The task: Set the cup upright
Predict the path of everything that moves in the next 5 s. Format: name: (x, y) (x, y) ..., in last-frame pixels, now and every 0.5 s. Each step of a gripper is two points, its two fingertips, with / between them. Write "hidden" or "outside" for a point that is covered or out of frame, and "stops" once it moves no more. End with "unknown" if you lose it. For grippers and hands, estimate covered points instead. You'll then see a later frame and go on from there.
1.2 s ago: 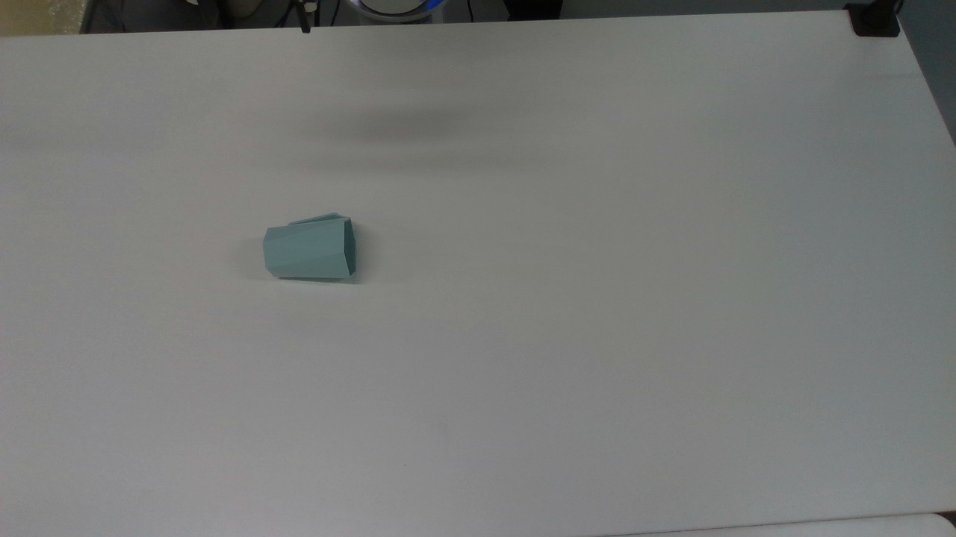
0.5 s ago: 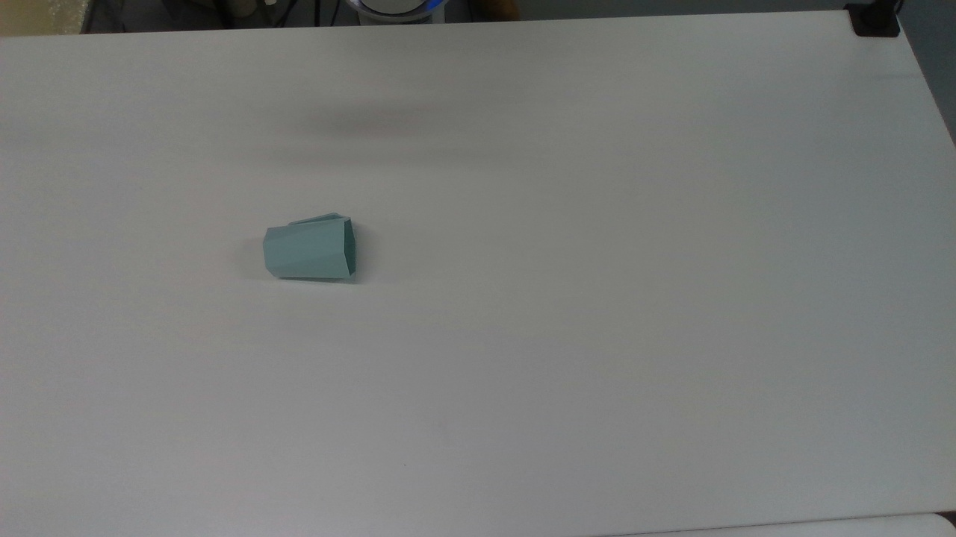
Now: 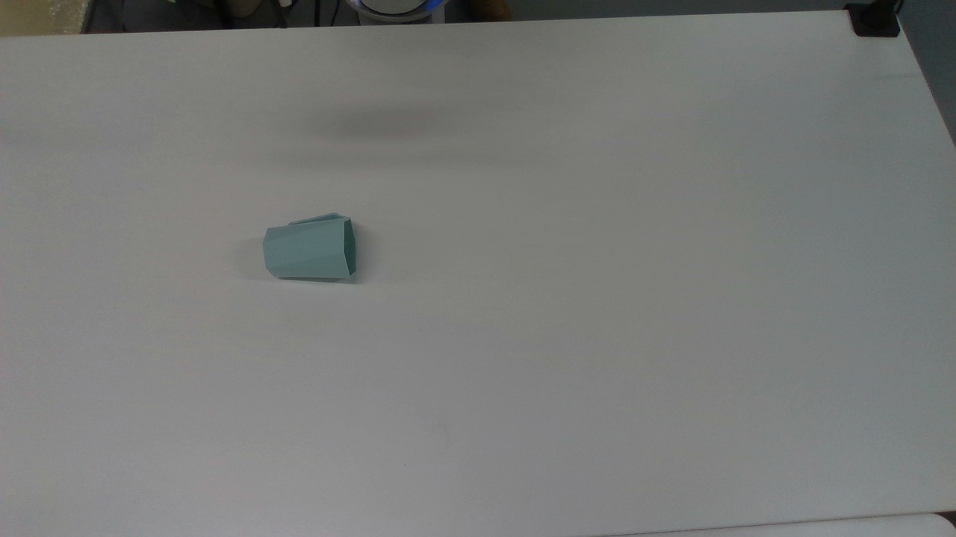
black robot gripper: outside (221, 50)/(315, 69) (278, 100)/(365, 135) (334, 146)/(404, 183) (362, 183)/(412, 214) (340, 204)/(381, 231) (307, 217)/(347, 241) (300, 230)/(330, 248) (297, 237)/(312, 248) (289, 238)/(301, 247) (289, 227)/(301, 235)

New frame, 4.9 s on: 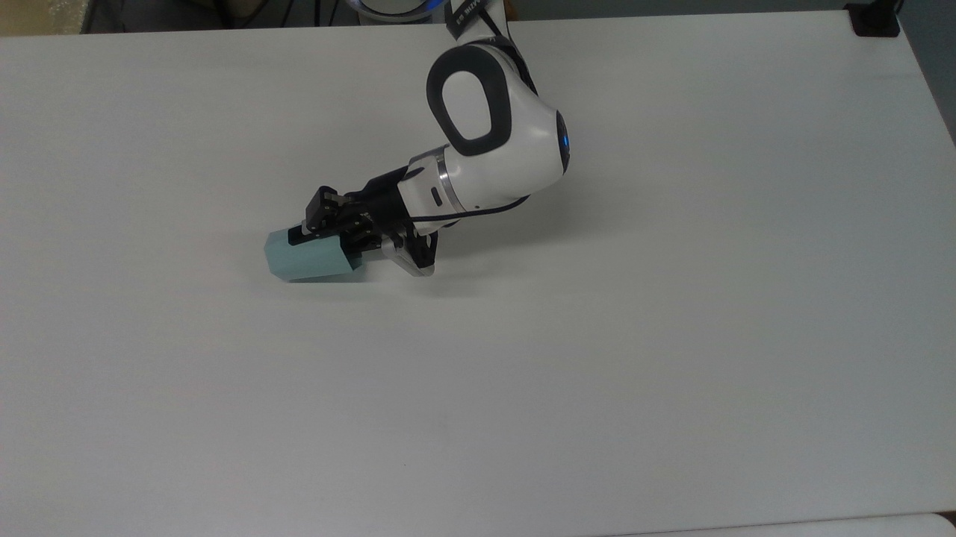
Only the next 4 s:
teal faceted cup: (311, 251) (321, 199) (363, 135) (365, 160) (371, 173) (378, 187) stops
black robot gripper: (290, 237)/(302, 246) (288, 188)/(298, 193) (324, 135)/(333, 137) (331, 163)/(340, 163) (340, 177)/(349, 177) (345, 190)/(354, 190) (340, 186)/(362, 190) (323, 170)/(376, 180) (311, 160)/(379, 170)

